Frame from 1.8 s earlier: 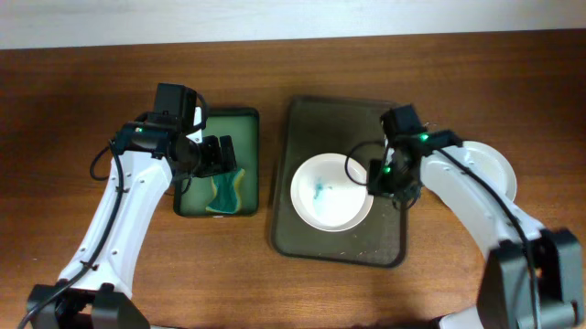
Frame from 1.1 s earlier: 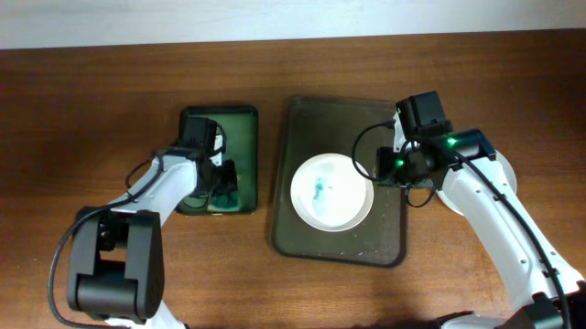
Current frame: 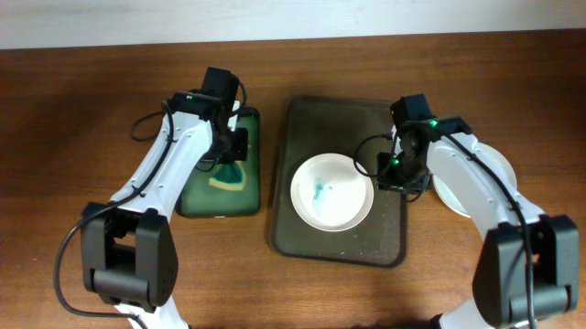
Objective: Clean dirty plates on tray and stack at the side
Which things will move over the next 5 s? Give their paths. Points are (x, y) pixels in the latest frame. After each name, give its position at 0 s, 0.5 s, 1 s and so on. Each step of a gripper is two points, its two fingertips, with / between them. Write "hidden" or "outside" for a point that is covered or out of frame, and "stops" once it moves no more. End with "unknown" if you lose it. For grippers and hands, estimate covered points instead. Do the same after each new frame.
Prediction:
green and yellow sponge: (228, 175) (284, 187) (327, 196) (337, 196) (341, 196) (320, 192) (292, 175) (298, 170) (329, 190) (283, 182) (229, 171)
robot's left gripper: (230, 157)/(230, 157) (316, 166)/(316, 166) (344, 186)/(344, 186) (305, 180)/(305, 180) (325, 169)/(325, 169) (332, 186)/(332, 186) (291, 166)/(291, 166) (301, 151)/(301, 151) (343, 177)/(343, 177) (303, 178)/(303, 178) (210, 149)/(210, 149)
robot's right gripper: (380, 186)/(393, 188) (369, 191)/(370, 191) (373, 190)/(373, 190) (365, 190)/(366, 190) stops

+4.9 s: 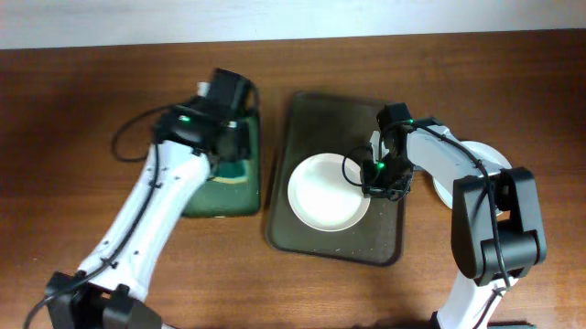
green and yellow sponge: (231, 169) (223, 177) (219, 182) stops
white plate: (329, 192) (341, 170) (350, 153) (353, 143) (356, 133) (370, 151) (435, 171) (475, 177) stops
robot's left gripper: (229, 146)/(229, 146) (209, 172)/(222, 170) (189, 153)/(237, 147) stops
robot's right gripper: (367, 196)/(367, 196) (391, 166)/(391, 166) (388, 155)/(388, 154) (396, 146)/(397, 146) (391, 139)/(391, 139) (393, 144)/(393, 144) (510, 181)/(510, 181) (426, 149)/(469, 158) (403, 180)/(458, 167) (390, 205)/(435, 197) (388, 205)/(433, 197)

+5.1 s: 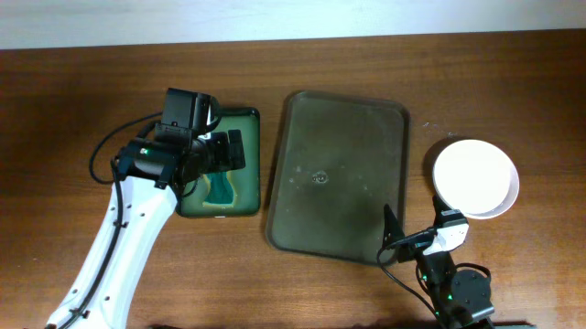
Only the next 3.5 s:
robot's left gripper: (190, 154)/(237, 148) (145, 182)/(196, 171) (153, 212)/(197, 204) stops

